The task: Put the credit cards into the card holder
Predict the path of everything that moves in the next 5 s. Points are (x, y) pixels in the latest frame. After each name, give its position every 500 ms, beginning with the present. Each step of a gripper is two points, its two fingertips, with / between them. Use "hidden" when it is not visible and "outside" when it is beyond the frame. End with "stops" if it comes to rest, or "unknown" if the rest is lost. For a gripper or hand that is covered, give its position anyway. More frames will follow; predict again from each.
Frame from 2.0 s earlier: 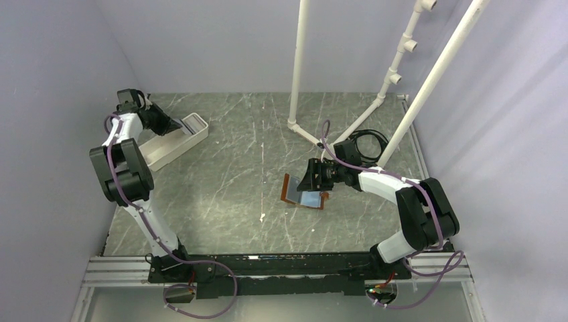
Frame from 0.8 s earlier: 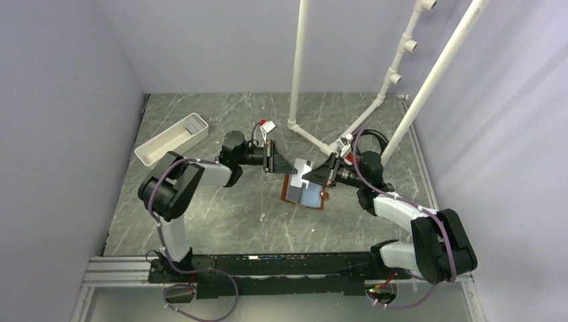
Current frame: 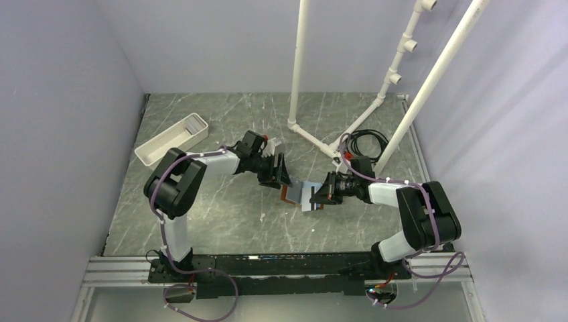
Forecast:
silver card with black stripe: (311, 197) (309, 198) (306, 195) (304, 190) (303, 190) (309, 190) (311, 191) (310, 191) (303, 191) (297, 192) (291, 189)
robot's left gripper: (281, 187)/(292, 185) (284, 192)/(287, 191) (284, 192)/(286, 192) (284, 192)/(286, 192) (283, 192)/(285, 192) (284, 193)/(286, 193) (290, 195)/(292, 194) (289, 193)/(289, 193) (288, 193)/(288, 193) stops
robot's right gripper: (310, 200)/(310, 200) (309, 201)/(309, 201) (306, 195)/(306, 195) (304, 193)/(304, 193) (300, 192)/(302, 193) (303, 191)/(312, 193) (303, 192)/(314, 193) (306, 192)/(319, 193) (304, 192)/(315, 192) (294, 195)/(302, 194) (289, 194)/(300, 193)

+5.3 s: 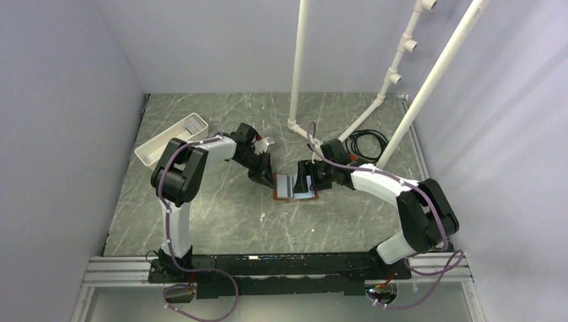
silver printed card: (193, 125) hidden (193, 125) (193, 124) (194, 124) (195, 124) (193, 123) (206, 126) (241, 147) (281, 184) (283, 185)
robot's left gripper: (274, 186)/(275, 186) (198, 133)/(215, 122) (185, 132)/(197, 114) (189, 128)/(200, 111) (190, 124)/(197, 113) (191, 122)/(194, 117) (191, 121)/(191, 121) (184, 115)/(184, 115) (259, 154)/(259, 154) (280, 177)/(280, 177) (280, 179)/(280, 179)
robot's right gripper: (294, 191)/(309, 189) (299, 188)/(314, 186) (299, 189)/(315, 187) (301, 189)/(316, 187) (301, 188)/(316, 187) (300, 188)/(315, 187) (300, 188)/(315, 187) (302, 189)/(317, 187) (305, 186)/(321, 185) (305, 186)/(324, 183) (305, 187)/(318, 185)

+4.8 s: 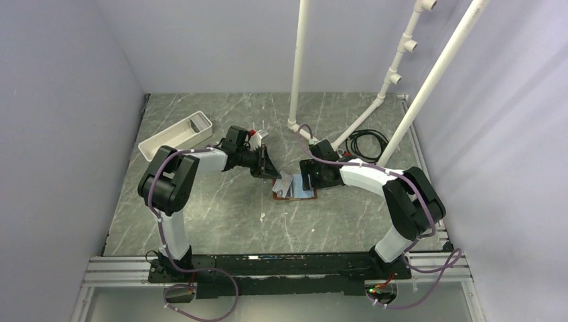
silver printed card: (283, 185) (282, 186) (281, 187) (283, 187) (287, 185) (294, 186) stops
robot's left gripper: (281, 177)/(281, 177) (281, 181)/(281, 181) (281, 180)/(281, 180) (281, 180)/(281, 180) (284, 179)/(284, 179) (290, 182)/(291, 181) (284, 186)/(292, 185) (290, 184)/(291, 184) (287, 191)/(287, 191) stops
robot's right gripper: (304, 187)/(320, 185) (306, 187)/(314, 186) (306, 187)/(312, 186) (305, 187)/(311, 186) (305, 187)/(310, 187) (304, 187)/(308, 187) (304, 188)/(309, 187) (304, 189)/(311, 189) (296, 188)/(303, 189) stops

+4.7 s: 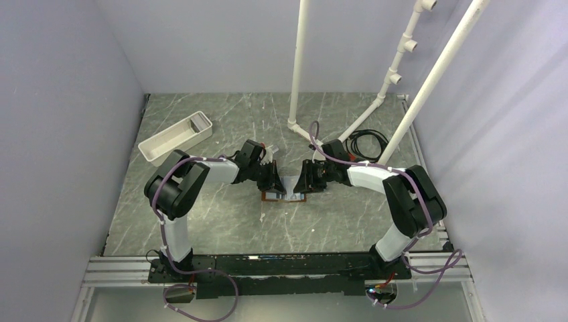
silver printed card: (292, 188) (292, 188) (292, 188) (290, 189) (291, 189) (291, 189) (290, 188) (286, 187) (274, 186) stops
robot's left gripper: (285, 192)/(285, 192) (285, 192)/(285, 192) (285, 192)/(285, 192) (284, 192)/(284, 192) (284, 192)/(284, 192) (284, 192)/(284, 192) (284, 192)/(284, 192) (277, 188)/(281, 187) (215, 148)/(227, 141) (184, 126)/(199, 114) (192, 127)/(203, 115)
robot's right gripper: (294, 191)/(300, 192) (295, 190)/(302, 191) (293, 189)/(299, 190) (286, 190)/(290, 192) (294, 190)/(300, 192) (295, 193)/(300, 195) (294, 193)/(299, 195) (289, 190)/(293, 192) (262, 178)/(270, 180) (284, 178)/(295, 178) (293, 182)/(304, 182)

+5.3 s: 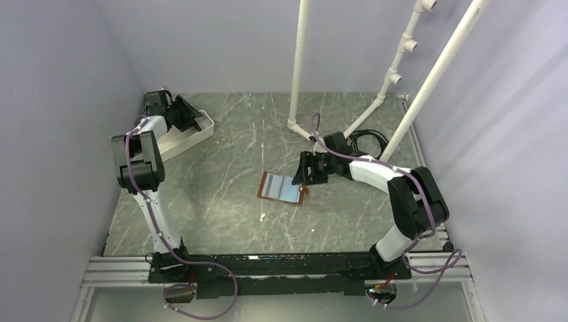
black card: (197, 125) (199, 123) (199, 124) (217, 124) (267, 166) (281, 174) (288, 189) (288, 194) (287, 195) (286, 191) (286, 187)
robot's left gripper: (195, 123)/(202, 115) (198, 120)/(199, 118) (195, 119)/(195, 119) (205, 114)/(205, 114) (268, 164)/(268, 164) (278, 167)/(278, 167) (263, 177)/(272, 174) (262, 185)/(268, 184) stops
robot's right gripper: (293, 182)/(304, 183) (293, 182)/(304, 183) (292, 183)/(303, 183) (288, 184)/(299, 185) (282, 179)/(286, 181) (283, 176)/(283, 176) (291, 196)/(291, 196) (290, 200)/(290, 200) (289, 197)/(289, 197) (288, 192)/(288, 192) (287, 189)/(287, 189)

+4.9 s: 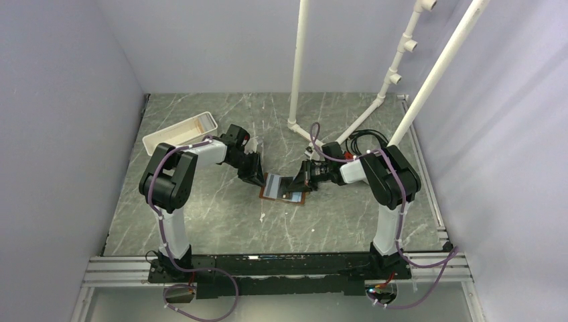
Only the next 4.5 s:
black card: (286, 188) (289, 186) (291, 185) (282, 186) (278, 185) (276, 184) (274, 183) (273, 182) (271, 178) (271, 178)
robot's left gripper: (263, 185)/(265, 185) (265, 186)/(267, 186) (267, 188)/(269, 188) (268, 188)/(269, 188) (267, 188)/(269, 188) (265, 188)/(268, 188) (263, 187)/(265, 186) (263, 186)/(263, 186) (223, 152)/(232, 146) (198, 121)/(211, 112)
robot's right gripper: (287, 190)/(287, 190) (285, 188)/(286, 189) (286, 186)/(293, 188) (283, 189)/(288, 189) (278, 189)/(284, 188) (273, 187)/(282, 184) (276, 182)/(286, 180) (269, 179)/(276, 176) (284, 170)/(293, 168) (289, 176)/(298, 175)

